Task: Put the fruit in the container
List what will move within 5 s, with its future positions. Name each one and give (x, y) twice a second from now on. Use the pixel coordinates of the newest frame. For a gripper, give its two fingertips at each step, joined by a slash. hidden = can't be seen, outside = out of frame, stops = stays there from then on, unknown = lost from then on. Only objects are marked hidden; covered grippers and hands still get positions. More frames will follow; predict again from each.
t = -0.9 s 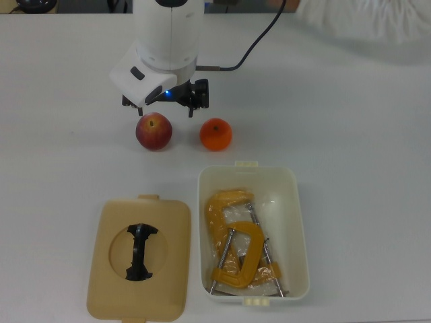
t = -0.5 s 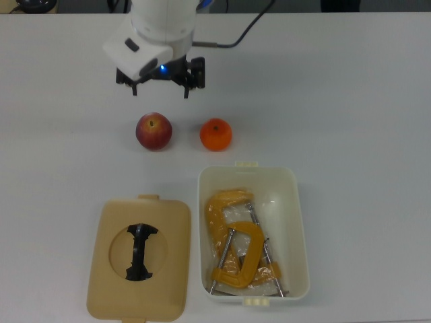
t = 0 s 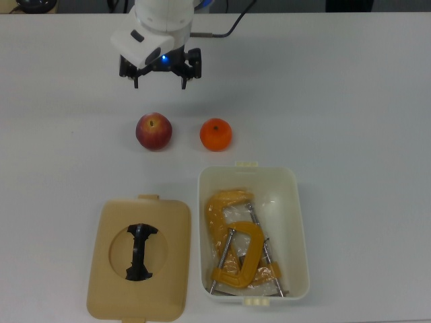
red apple: (154, 131) (154, 131) (151, 133) (145, 141) (176, 149) (242, 184) (228, 212) (222, 221) stops
gripper: (138, 85)/(181, 86) (135, 120)/(175, 121) (135, 127)/(168, 127) (127, 135)/(163, 135) (154, 143)/(196, 141) (221, 178)/(261, 173) (206, 163)/(253, 157) (188, 100)/(230, 93) (190, 112)/(227, 103) (198, 136)/(233, 127) (201, 138)/(230, 130)

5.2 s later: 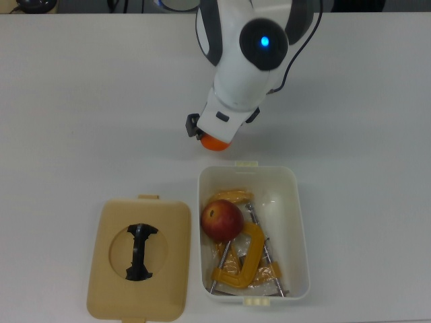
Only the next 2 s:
orange mandarin: (216, 134) (213, 145) (229, 188) (253, 201) (270, 206)
gripper: (200, 137)/(231, 129) (193, 144)/(230, 140) (209, 188)/(248, 186) (200, 164)/(248, 164) (134, 85)/(183, 82)

